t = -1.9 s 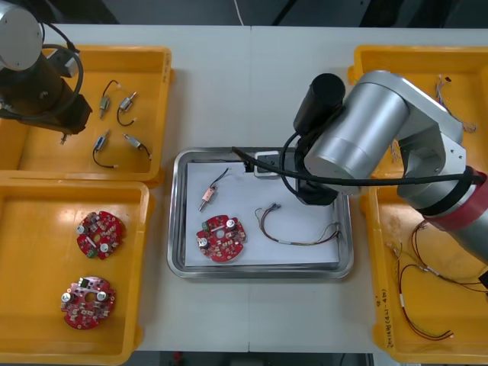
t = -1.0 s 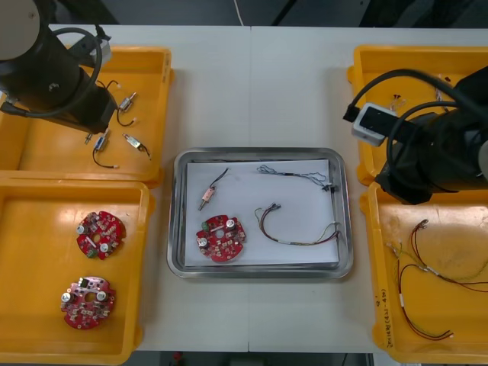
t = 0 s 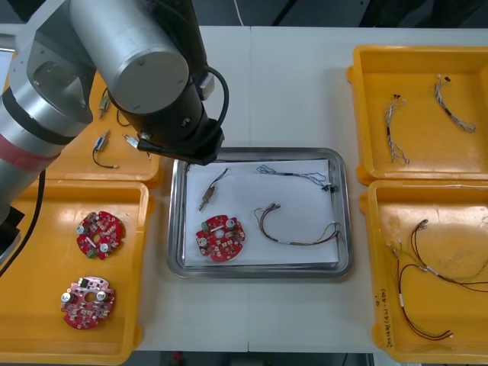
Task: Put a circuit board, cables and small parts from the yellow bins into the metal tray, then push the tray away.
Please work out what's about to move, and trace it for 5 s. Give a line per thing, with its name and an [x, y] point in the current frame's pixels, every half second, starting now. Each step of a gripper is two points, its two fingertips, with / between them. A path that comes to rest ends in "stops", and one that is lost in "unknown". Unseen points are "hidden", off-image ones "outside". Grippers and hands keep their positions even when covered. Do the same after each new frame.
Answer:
left gripper: [191, 152]/[201, 156] [209, 175]/[219, 178] [223, 191]/[233, 193] [227, 194]/[239, 196] [223, 193]/[243, 196] [217, 175]/[240, 179] [192, 160]/[213, 162] [155, 157]/[173, 155] [118, 153]/[133, 147] [83, 163]/[97, 157] [48, 177]/[62, 171]
right gripper: outside outside outside outside outside outside outside outside [317, 261]/[326, 241] [284, 269]/[289, 249] [262, 277]/[264, 257]

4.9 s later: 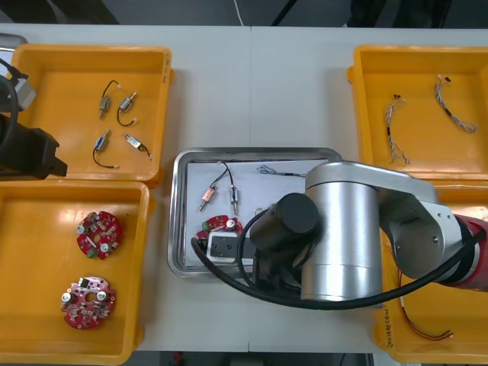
small metal motor with black lead: [233, 192] [233, 192] [233, 192] [233, 192] [233, 189] [234, 174] [235, 159] [236, 144] [236, 126] [235, 108] [233, 91]
metal tray with white liner: [260, 213] [260, 213] [260, 213] [260, 213] [260, 210] [260, 194] [260, 179] [260, 162] [260, 142] [259, 122] [257, 105]
left gripper: [52, 174]/[66, 168] [30, 190]/[45, 185] [29, 196]/[43, 191] [27, 202]/[42, 197] [26, 207]/[40, 201] stops
right gripper: [262, 277]/[264, 256] [262, 278]/[262, 259] [261, 279]/[262, 262] [261, 279]/[261, 266] [261, 276]/[261, 266] [259, 259]/[260, 250] [258, 242]/[259, 234] [256, 223]/[257, 217] [252, 201]/[253, 194] [250, 178]/[250, 171] [249, 159]/[249, 152]

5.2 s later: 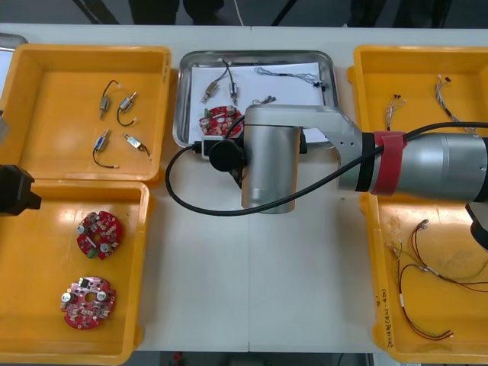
small metal motor with black lead: [233, 85] [239, 75] [239, 68] stops
metal tray with white liner: [256, 99] [262, 90] [261, 83] stops
right gripper: [249, 152]/[249, 145] [254, 142]/[255, 135] [255, 134]/[255, 127] [252, 136]/[255, 125] [250, 140]/[254, 123] [272, 157]/[279, 137] [334, 176]/[335, 160] [421, 196]/[410, 185] [471, 213]/[461, 203] [484, 222]/[477, 212] outside

